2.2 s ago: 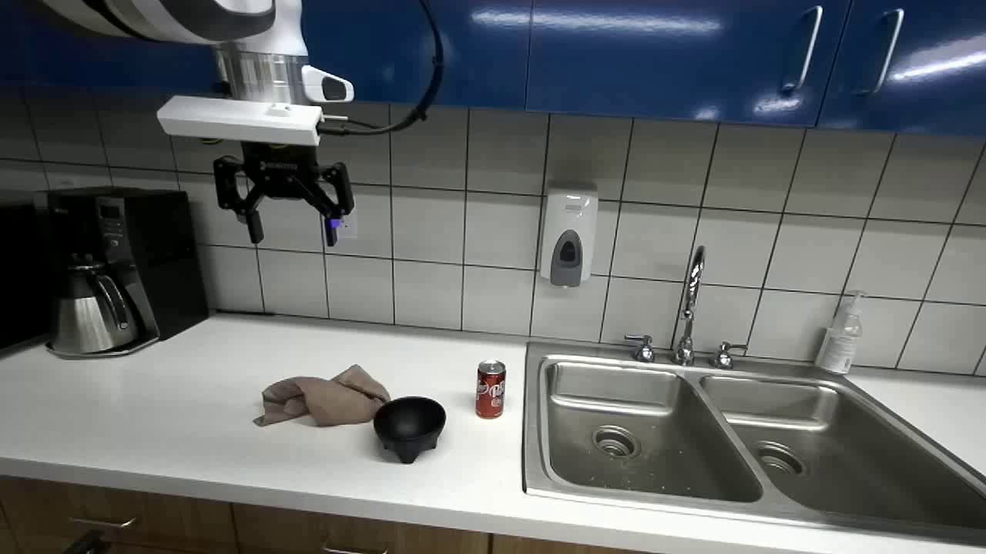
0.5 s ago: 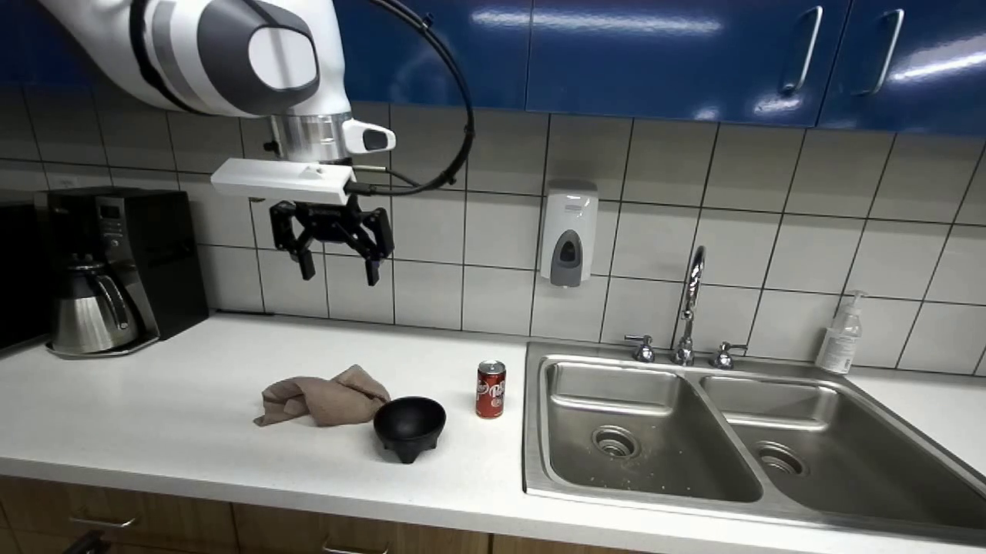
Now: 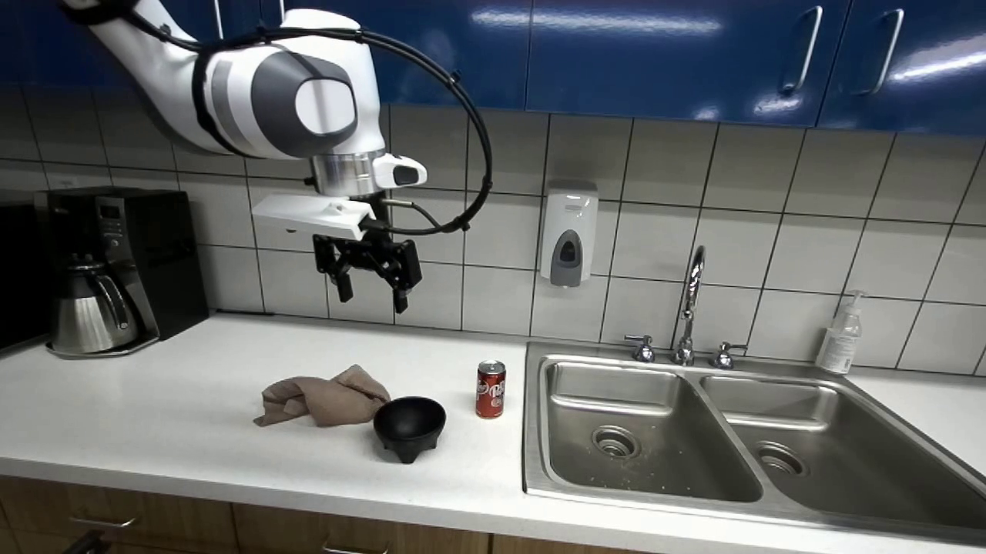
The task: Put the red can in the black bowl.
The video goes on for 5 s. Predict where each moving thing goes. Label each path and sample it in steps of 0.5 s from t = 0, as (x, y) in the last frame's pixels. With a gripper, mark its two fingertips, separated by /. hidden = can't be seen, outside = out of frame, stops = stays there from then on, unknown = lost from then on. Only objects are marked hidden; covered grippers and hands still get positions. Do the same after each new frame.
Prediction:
gripper: (401, 308)/(347, 300) (426, 325)/(381, 315) (453, 340)/(412, 328) (471, 352)/(433, 340) (479, 363)/(445, 349) (491, 372)/(459, 358) (500, 385)/(470, 370) (504, 394)/(476, 379) (505, 399)/(484, 387) (505, 398)/(486, 388) (507, 387)/(488, 377)

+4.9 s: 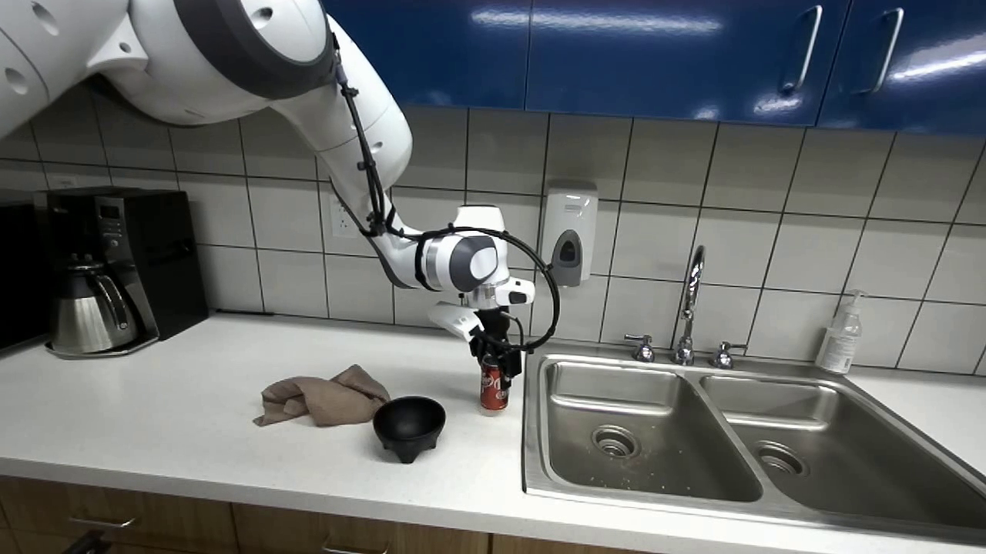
red soda can: (495, 382) (490, 364) (463, 354) (435, 352) (414, 365) (406, 380) (404, 390) (402, 399) (402, 408) (402, 416) (404, 419)
gripper: (507, 390)/(488, 379) (504, 372)/(483, 362) (482, 359)/(459, 348) (450, 358)/(425, 347) (430, 373)/(403, 361) (423, 390)/(395, 377) (424, 396)/(396, 384) (421, 407)/(392, 395) (420, 422)/(392, 410) (420, 431)/(392, 418) (429, 427)/(388, 409)

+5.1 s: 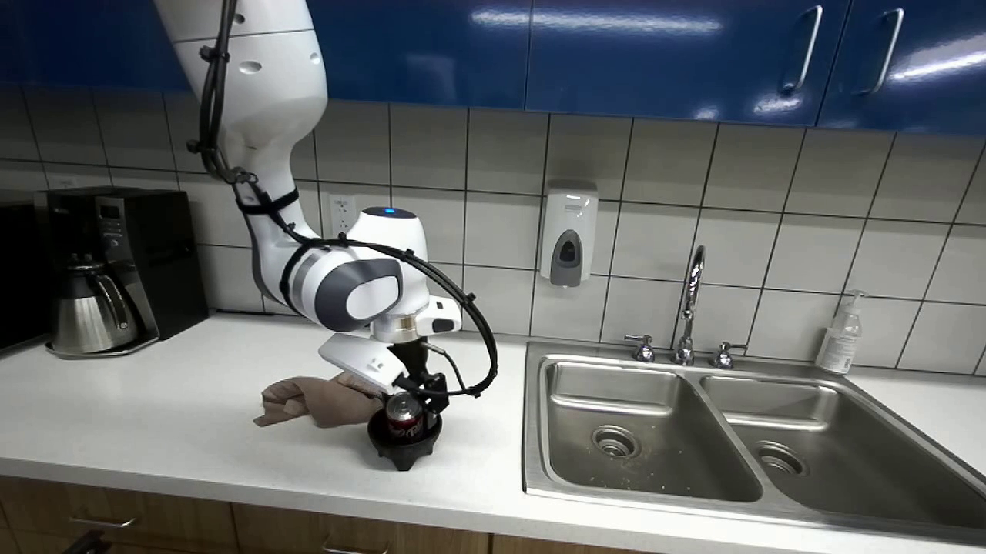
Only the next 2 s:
gripper: (430, 424)/(389, 406) (433, 388)/(391, 373) (415, 364)/(367, 351) (397, 345)/(341, 333) (379, 321)/(315, 311)

